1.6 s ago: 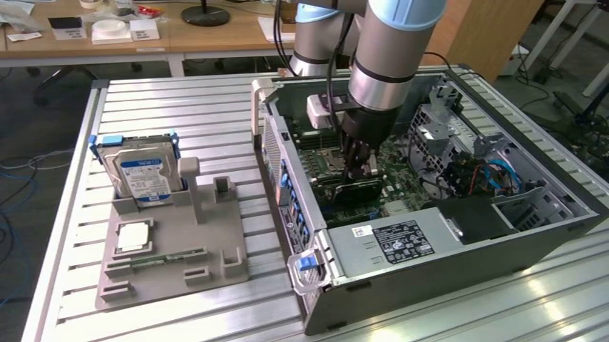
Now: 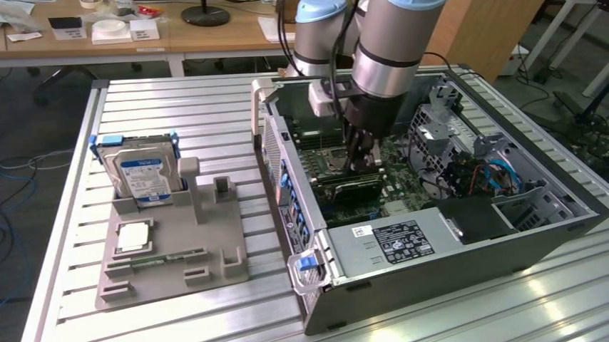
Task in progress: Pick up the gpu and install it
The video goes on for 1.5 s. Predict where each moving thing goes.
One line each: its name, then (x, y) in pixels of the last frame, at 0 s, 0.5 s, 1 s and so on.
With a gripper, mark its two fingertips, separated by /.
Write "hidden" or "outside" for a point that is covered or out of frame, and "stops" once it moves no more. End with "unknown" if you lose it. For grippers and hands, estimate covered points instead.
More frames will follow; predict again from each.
gripper: (350, 173)/(350, 173) (352, 165)/(352, 165) (354, 158)/(354, 158) (356, 153)/(356, 153)

